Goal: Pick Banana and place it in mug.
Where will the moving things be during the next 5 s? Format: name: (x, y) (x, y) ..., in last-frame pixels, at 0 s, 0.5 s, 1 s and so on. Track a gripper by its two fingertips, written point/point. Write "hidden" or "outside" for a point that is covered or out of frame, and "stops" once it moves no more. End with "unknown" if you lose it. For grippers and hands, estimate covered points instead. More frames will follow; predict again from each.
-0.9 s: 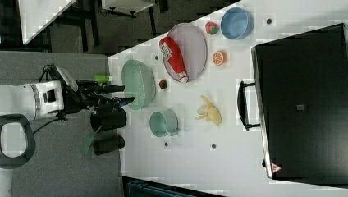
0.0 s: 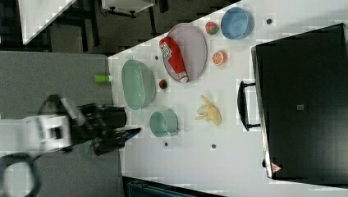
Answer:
yellow peeled toy banana: (210, 112) (210, 112) (210, 112) (211, 113) (208, 113) (200, 110) (197, 107) (212, 105) stops
black robot gripper: (141, 129)/(127, 119) (190, 131)/(176, 123) (203, 116)/(194, 114) (217, 118)/(211, 117) (223, 122)/(217, 121) (209, 118)/(203, 118) (194, 115)/(187, 117) (160, 121)/(155, 123) (138, 125)/(134, 127) (137, 128)/(133, 129) (141, 127)/(137, 128)

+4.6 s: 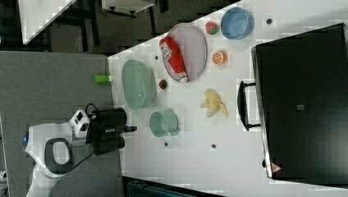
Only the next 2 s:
black robot gripper: (137, 128)/(133, 130) (143, 127)/(139, 128) (148, 125)/(144, 126) (151, 124)/(147, 124) (136, 124)/(129, 118)

